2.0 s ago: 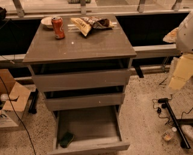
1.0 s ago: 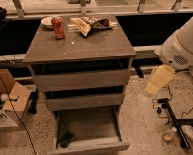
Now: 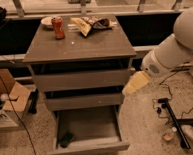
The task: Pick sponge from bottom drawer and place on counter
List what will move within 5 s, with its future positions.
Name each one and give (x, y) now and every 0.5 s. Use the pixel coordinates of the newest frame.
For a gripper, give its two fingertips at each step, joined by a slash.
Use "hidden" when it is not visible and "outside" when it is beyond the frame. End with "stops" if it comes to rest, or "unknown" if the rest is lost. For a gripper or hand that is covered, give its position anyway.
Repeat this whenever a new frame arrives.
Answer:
robot gripper: (124, 94)/(143, 64) (108, 100)/(127, 77) (95, 107)/(115, 92) (93, 112)/(113, 99) (90, 114)/(110, 104) (82, 117)/(106, 111) (76, 121)/(101, 119) (75, 122)/(101, 121) (72, 124)/(97, 123) (69, 128)/(94, 129) (68, 131)/(90, 135)

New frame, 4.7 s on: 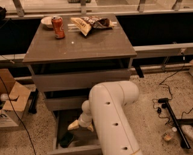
green sponge: (67, 140) (67, 140) (67, 140) (67, 140) (67, 140) (67, 140) (67, 140) (66, 140) (66, 140) (69, 139) (74, 136)
robot gripper: (68, 129)/(93, 131) (67, 131)/(89, 137) (66, 133)/(87, 140) (64, 134)/(86, 142) (66, 136)/(82, 143) (68, 138)/(77, 142) (68, 139)/(73, 141) (67, 139)/(72, 141) (67, 140)/(72, 141) (71, 137)/(75, 139) (77, 134)/(79, 136)

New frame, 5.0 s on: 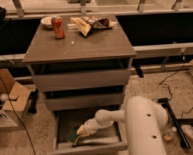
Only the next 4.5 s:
green sponge: (74, 136) (81, 131) (89, 120) (96, 106) (103, 85) (108, 58) (108, 47) (104, 44) (101, 43) (100, 43)
robot gripper: (77, 134)/(79, 136) (85, 129)/(87, 131) (93, 119)/(95, 120) (100, 104)/(102, 106) (107, 83)/(108, 85) (112, 55)/(113, 58) (112, 44)/(113, 47) (108, 41)/(109, 43) (105, 39)/(106, 41) (104, 39)/(105, 41)

